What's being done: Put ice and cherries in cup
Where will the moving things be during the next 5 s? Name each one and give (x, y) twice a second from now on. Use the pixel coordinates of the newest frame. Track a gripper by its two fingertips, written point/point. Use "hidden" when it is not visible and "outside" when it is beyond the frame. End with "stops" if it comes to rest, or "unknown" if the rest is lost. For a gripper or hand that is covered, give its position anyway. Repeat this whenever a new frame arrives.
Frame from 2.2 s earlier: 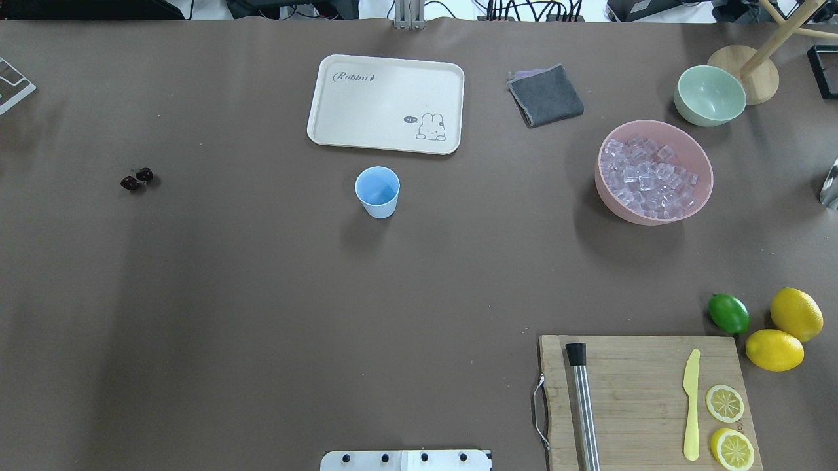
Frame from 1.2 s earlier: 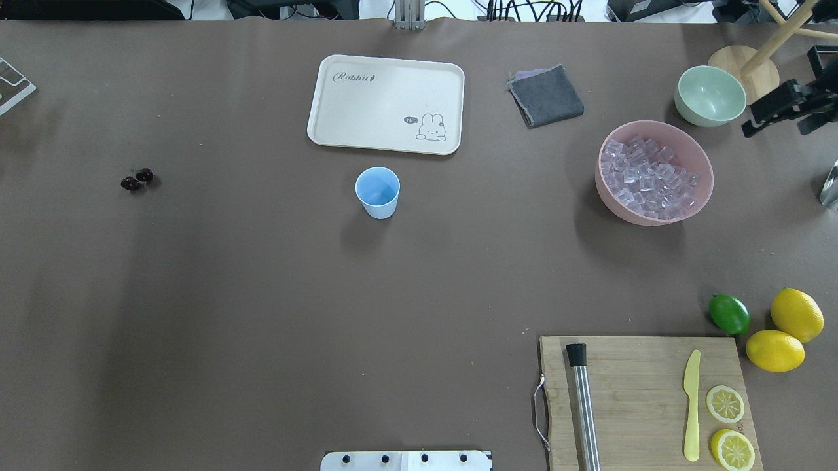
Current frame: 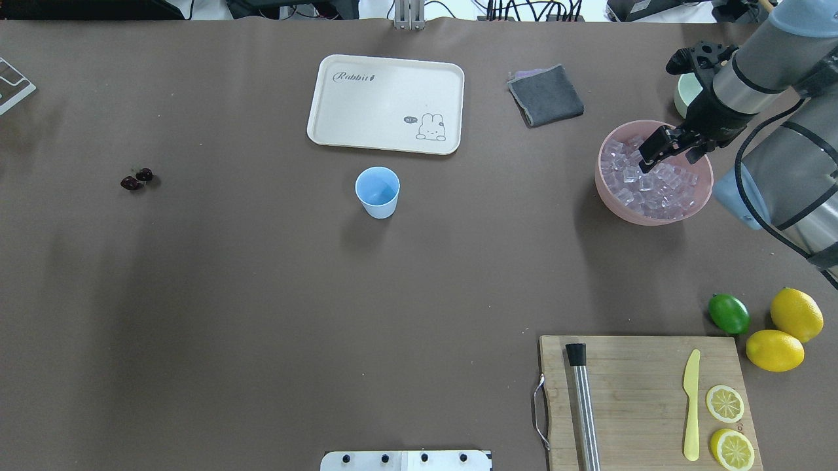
clear ice cube: (627, 175) (627, 175) (627, 175) (627, 175) (627, 175) (627, 175) (627, 175) (627, 175) (628, 174) (627, 168) (585, 147)
robot's right gripper: (643, 169)/(686, 160) (628, 165)/(670, 156) (623, 176)/(665, 165) (620, 178)/(660, 167) (620, 179)/(657, 169) (620, 179)/(654, 169) (621, 179)/(656, 169) (621, 179)/(654, 170) (624, 178)/(646, 172) (623, 174)/(644, 169) (594, 140)/(616, 137)

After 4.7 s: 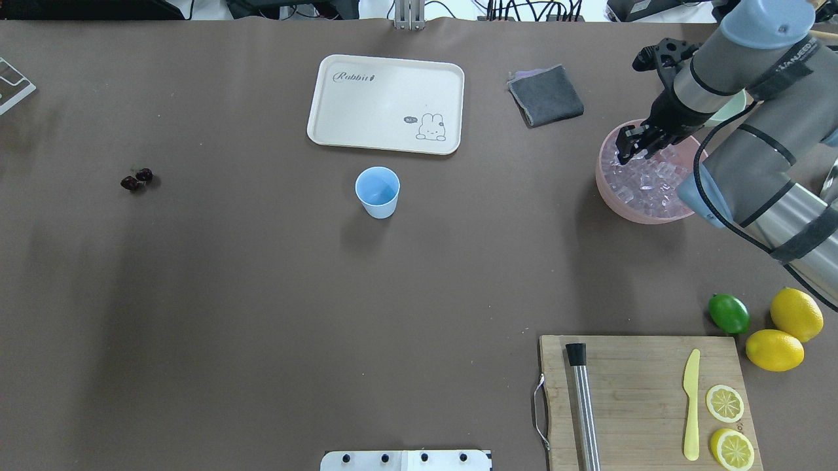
clear ice cube: (626, 158) (546, 135) (486, 149) (428, 166) (380, 182) (378, 193) stops
robot's right gripper: (619, 159)/(641, 154) (541, 135)/(564, 132) (417, 163)/(442, 161) (364, 177)/(389, 176) (365, 181)/(390, 180) (357, 184)/(398, 183) (399, 144)/(444, 143) (566, 136)/(608, 127) (642, 165)/(683, 152) (644, 176)/(684, 164) (635, 179)/(675, 167)

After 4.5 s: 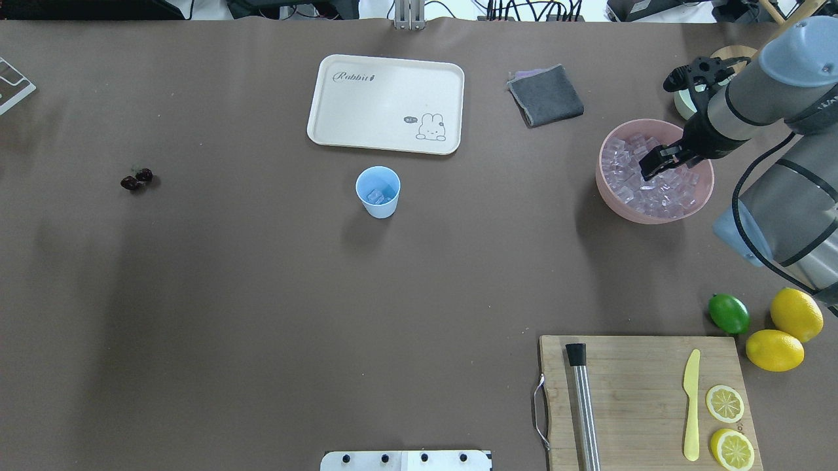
clear ice cube: (646, 183) (646, 183) (646, 183) (646, 183) (646, 183) (639, 177) (587, 146) (510, 133) (434, 142) (397, 156) (381, 175)
robot's right gripper: (645, 176)/(684, 163) (636, 179)/(675, 167) (631, 183)/(670, 170) (632, 186)/(667, 175) (640, 188)/(661, 181) (639, 182)/(651, 179) (607, 144)/(620, 141) (484, 134)/(498, 134) (421, 146)/(435, 146) (388, 159)/(403, 159) (371, 167)/(385, 167)

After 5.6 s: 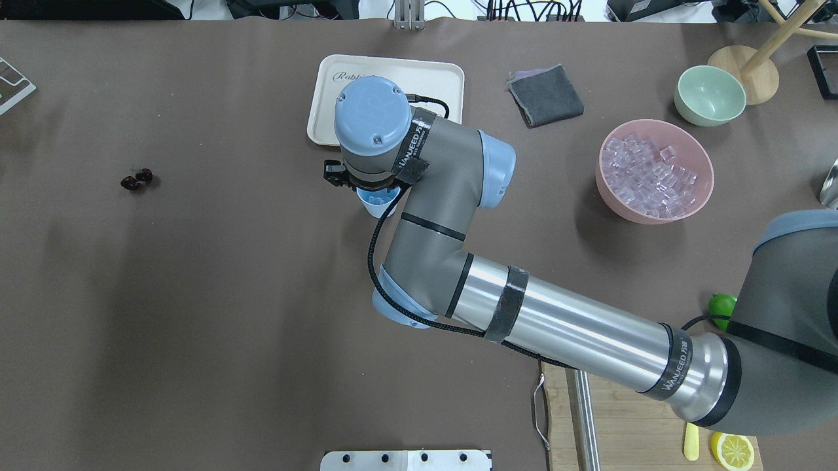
pair of dark cherries: (138, 179) (138, 179) (138, 179) (138, 179) (138, 179) (139, 179) (144, 174) (191, 142) (282, 127) (327, 150) (371, 173)
robot's left gripper: outside outside/(2, 135) (79, 141)/(117, 152) (112, 156)/(149, 169) (118, 170)/(155, 184) (125, 177)/(147, 185) (136, 177)/(143, 179) (182, 134)/(188, 136) (282, 131)/(289, 132) (351, 158)/(358, 158) (373, 181)/(381, 182)
robot's right gripper: (357, 185)/(387, 186) (373, 162)/(424, 162) (517, 131)/(567, 123) (715, 132)/(760, 113) outside outside outside stops

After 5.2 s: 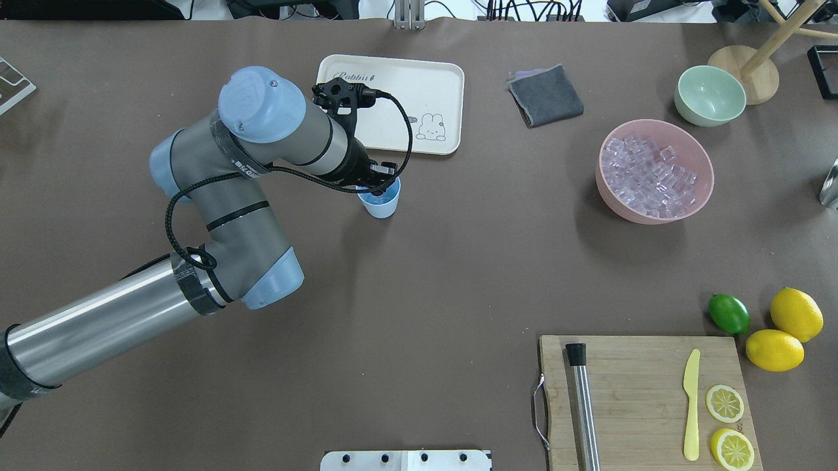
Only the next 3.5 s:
robot's left gripper: (375, 185)/(383, 186) (366, 187)/(389, 190) (293, 144)/(337, 150) (106, 67)/(151, 76) outside outside outside outside

